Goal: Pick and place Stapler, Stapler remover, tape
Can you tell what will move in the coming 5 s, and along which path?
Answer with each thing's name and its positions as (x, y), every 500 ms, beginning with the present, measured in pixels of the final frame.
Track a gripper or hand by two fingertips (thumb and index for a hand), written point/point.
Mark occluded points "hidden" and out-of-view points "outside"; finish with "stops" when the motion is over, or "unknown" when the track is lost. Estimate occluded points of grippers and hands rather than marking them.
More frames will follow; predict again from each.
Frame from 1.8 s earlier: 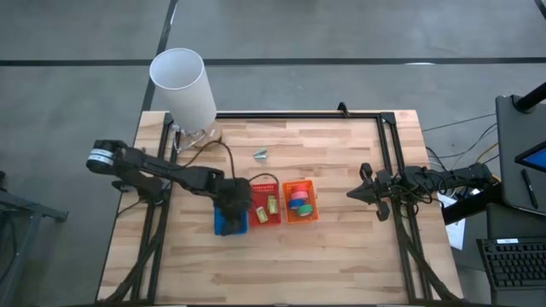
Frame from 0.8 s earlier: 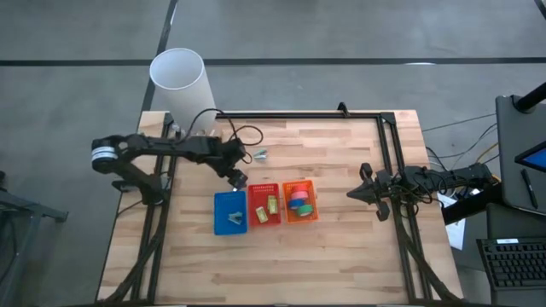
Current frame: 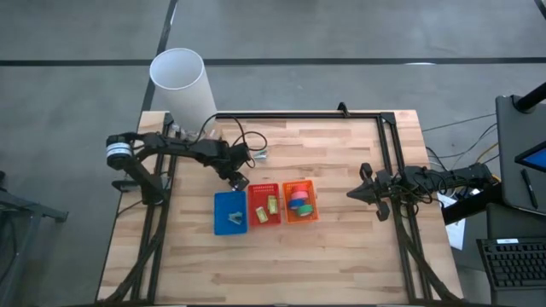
dark staple remover: (236, 184) (244, 181) (252, 177) (255, 176) (255, 176) hidden hidden hidden hidden hidden hidden
robot's left gripper: (235, 176)/(241, 182) (238, 178)/(239, 179) (234, 178)/(235, 179) (243, 171)/(244, 173) (250, 167)/(256, 170) (255, 169)/(261, 172) (256, 167)/(258, 168) (251, 165)/(252, 166) (236, 172)/(237, 174) (228, 206)/(229, 209) (232, 209)/(233, 214)

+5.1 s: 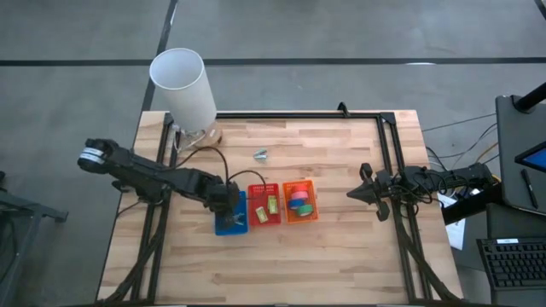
light teal staple remover: (260, 154) (260, 154) (260, 154) hidden hidden hidden hidden hidden hidden (234, 227) (234, 228)
robot's left gripper: (232, 207)/(234, 213) (260, 164)/(263, 171) (264, 160)/(265, 167) (267, 153)/(269, 161) (263, 151)/(265, 158) (265, 159)/(265, 161) (260, 159)/(260, 161) (244, 172)/(244, 175) (234, 212)/(234, 216) (234, 212)/(234, 217) (241, 190)/(241, 190)

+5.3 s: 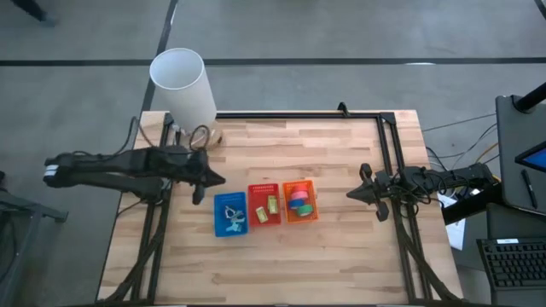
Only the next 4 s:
passerby's hand: outside outside outside (270, 16)/(265, 20) (417, 54)/(411, 59) (534, 77)/(528, 82) outside outside outside
robot's left gripper: (225, 178)/(225, 179) (211, 169)/(211, 171) (208, 165)/(208, 167) (211, 169)/(212, 170) stops

